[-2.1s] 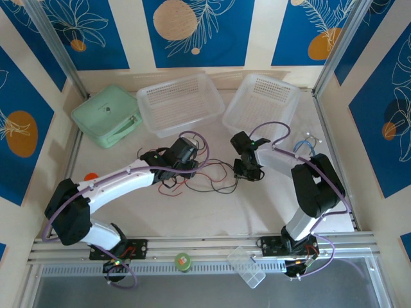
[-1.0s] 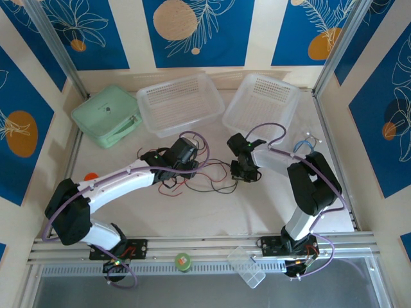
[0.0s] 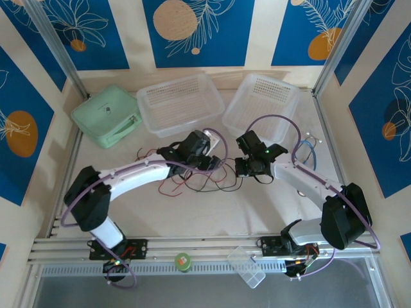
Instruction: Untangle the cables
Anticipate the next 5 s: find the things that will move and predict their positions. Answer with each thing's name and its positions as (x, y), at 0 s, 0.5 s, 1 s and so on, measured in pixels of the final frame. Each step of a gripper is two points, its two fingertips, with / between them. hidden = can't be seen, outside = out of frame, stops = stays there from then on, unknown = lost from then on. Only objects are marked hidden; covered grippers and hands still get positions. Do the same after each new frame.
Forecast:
short black cable: (227, 179) (226, 179) (229, 179) (231, 178) (229, 175) (227, 164) (215, 156) (218, 139) (219, 131) (221, 130) (224, 127)
robot's left gripper: (203, 151)/(216, 161) (216, 159)/(225, 170) (210, 156)/(216, 163) (210, 156)/(210, 156) (205, 137)/(206, 137) (199, 133)/(199, 133) (198, 139)/(199, 139) (202, 114)/(202, 115) (199, 112)/(200, 112) (200, 110)/(202, 111) (202, 109)/(204, 110)
robot's right gripper: (244, 170)/(244, 170) (241, 172)/(241, 172) (244, 171)/(244, 171) (249, 170)/(249, 170) (242, 172)/(242, 172) (234, 175)/(242, 172) (223, 186)/(238, 192) (223, 172)/(236, 181) (222, 154)/(233, 159) (219, 147)/(230, 152) (214, 139)/(223, 143)

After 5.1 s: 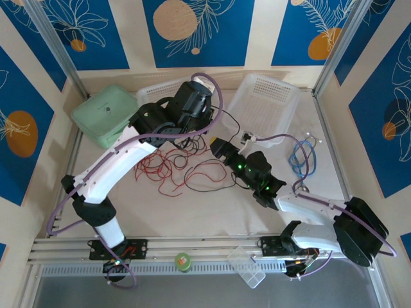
short black cable: (224, 126) (218, 121) (212, 155) (211, 164) (211, 164) (211, 164) (212, 161) (213, 159) (217, 143) (215, 138) (214, 135)
robot's left gripper: (202, 109)/(204, 110) (200, 107)/(203, 108) (196, 104)/(199, 105) (190, 123)/(200, 127) (184, 165)/(193, 165) (190, 168)/(198, 167) (189, 169)/(194, 169) (197, 154)/(197, 154) (200, 141)/(201, 141) (200, 136)/(200, 136) (200, 134)/(200, 134)
robot's right gripper: (213, 138)/(222, 143) (212, 138)/(218, 142) (219, 136)/(224, 140) (238, 139)/(244, 145) (254, 155)/(262, 161) (250, 157)/(257, 163) (249, 157)/(256, 163) (230, 167)/(239, 172) (218, 163)/(228, 168) (210, 157)/(221, 161) (212, 153)/(222, 157)

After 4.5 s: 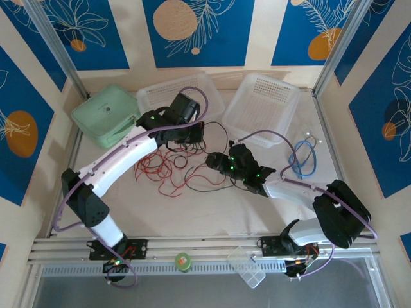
short black cable: (215, 138) (214, 135) (214, 132) (218, 131) (216, 126) (214, 113) (191, 87) (178, 90) (178, 110) (176, 112) (175, 112)
robot's left gripper: (200, 136)/(200, 136) (200, 134)/(200, 134) (197, 130)/(197, 130) (188, 131)/(188, 131) (169, 121)/(169, 121) (171, 107)/(171, 107) (160, 65)/(160, 65) (154, 68)/(154, 68) (163, 104)/(171, 108) (164, 84)/(183, 91) (168, 111)/(189, 121)
robot's right gripper: (210, 158)/(221, 162) (212, 153)/(222, 157) (216, 147)/(219, 148) (232, 143)/(233, 143) (246, 135)/(247, 134) (248, 129)/(249, 128) (234, 130)/(254, 124) (233, 165)/(251, 165) (237, 175)/(253, 179) (232, 183)/(247, 187) (233, 185)/(240, 187)

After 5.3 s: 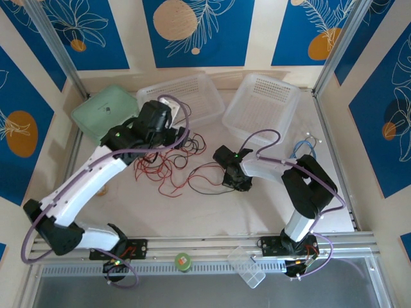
black cable: (215, 178) (225, 166) (226, 168) (222, 167) (217, 154) (215, 133) (215, 125) (215, 123) (216, 120) (217, 116) (215, 117)
robot's left gripper: (161, 123)/(183, 131) (164, 141)/(185, 150) (203, 148)/(218, 164) (208, 153)/(208, 154) (204, 125)/(205, 126) (202, 117)/(202, 117) (199, 115)/(200, 116) (198, 112)/(199, 112) (198, 111)/(198, 111) (177, 97)/(178, 97) (165, 76)/(166, 76)
robot's right gripper: (239, 186)/(239, 186) (245, 161)/(245, 161) (241, 151)/(241, 151) (241, 153)/(241, 153) (222, 169)/(236, 166) (210, 167)/(225, 164) (210, 151)/(224, 149) (206, 148)/(219, 147) (205, 140)/(212, 140) (230, 135)/(231, 135) (238, 141)/(239, 141)

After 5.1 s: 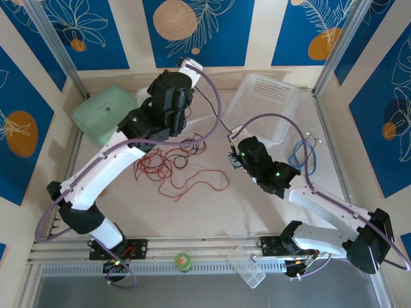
black cable: (215, 117) (214, 112) (215, 107) (216, 102) (212, 98) (194, 88) (186, 78) (186, 92) (187, 104) (188, 108) (189, 112)
robot's left gripper: (168, 73)/(169, 73) (177, 77)/(177, 78) (160, 69)/(161, 69) (161, 70)/(161, 71) (168, 53)/(168, 53) (162, 54)/(162, 55) (141, 28)/(141, 28) (161, 58)/(161, 58) (173, 96)/(175, 97) (168, 107)/(186, 111) (157, 107)/(179, 111)
robot's right gripper: (237, 143)/(238, 143) (245, 133)/(246, 133) (257, 124)/(258, 123) (257, 125)/(263, 123) (234, 142)/(255, 135) (237, 163)/(257, 159) (238, 161)/(258, 159) (238, 167)/(257, 166) (229, 178)/(247, 178) (224, 179)/(240, 180) (226, 183)/(233, 184)

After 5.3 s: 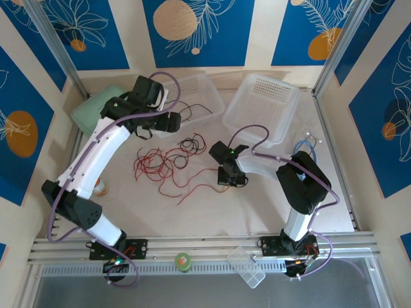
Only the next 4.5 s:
red cable: (201, 180) (211, 160) (216, 157) (222, 153) (224, 143) (221, 133) (218, 124) (217, 115) (226, 108) (251, 110)
long looped red cable: (163, 164) (164, 164) (170, 165) (174, 166) (176, 167) stops
robot's left gripper: (154, 118)/(176, 123) (174, 138)/(193, 145) (198, 135)/(215, 146) (195, 155)/(199, 157) (189, 132)/(189, 133) (177, 109)/(177, 109) (173, 93)/(173, 94) (172, 79)/(172, 79) (175, 87)/(176, 88) (221, 76)/(223, 77)
robot's right gripper: (231, 183)/(231, 183) (237, 149)/(237, 149) (240, 142)/(240, 142) (250, 130)/(250, 130) (266, 126)/(266, 126) (266, 129)/(267, 129) (268, 115)/(268, 115) (264, 107)/(264, 107) (272, 99)/(272, 99) (302, 93)/(303, 93)

